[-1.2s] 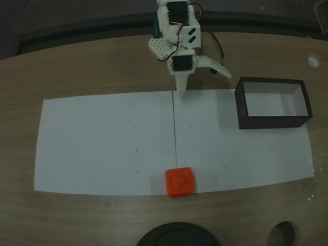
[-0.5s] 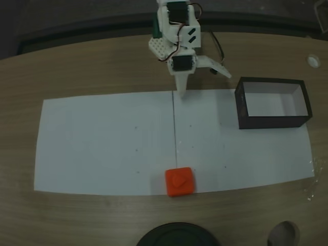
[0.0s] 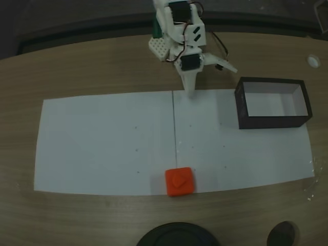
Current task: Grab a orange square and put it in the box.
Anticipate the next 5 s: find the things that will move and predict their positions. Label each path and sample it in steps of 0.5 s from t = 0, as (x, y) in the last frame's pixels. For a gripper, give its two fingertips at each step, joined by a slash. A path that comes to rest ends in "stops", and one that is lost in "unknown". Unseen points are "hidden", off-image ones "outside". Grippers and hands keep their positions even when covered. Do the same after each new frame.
orange cube: (179, 181) (179, 181) (179, 181) (179, 181) (179, 181) (204, 154) (276, 71) (284, 52) (281, 63) (279, 75) (278, 80)
gripper: (190, 97)/(190, 97) (191, 102)/(197, 103) (186, 132)/(191, 151) (186, 163)/(188, 188) (185, 175)/(187, 200) (185, 174)/(186, 189) (272, 81)/(291, 80) (284, 48)/(300, 49) (272, 74)/(286, 77) (275, 74)/(289, 77) (278, 76)/(292, 79)

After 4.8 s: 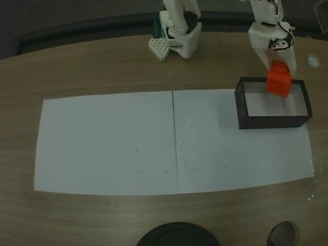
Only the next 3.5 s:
orange cube: (279, 79) (278, 86) (283, 105) (290, 98) stops
gripper: (279, 74)/(293, 77) (278, 76)/(291, 79) (278, 76)/(296, 80) (239, 72)/(239, 72) (179, 30)/(179, 30) (178, 39)/(178, 39) (174, 107)/(174, 107) (181, 107)/(181, 107)

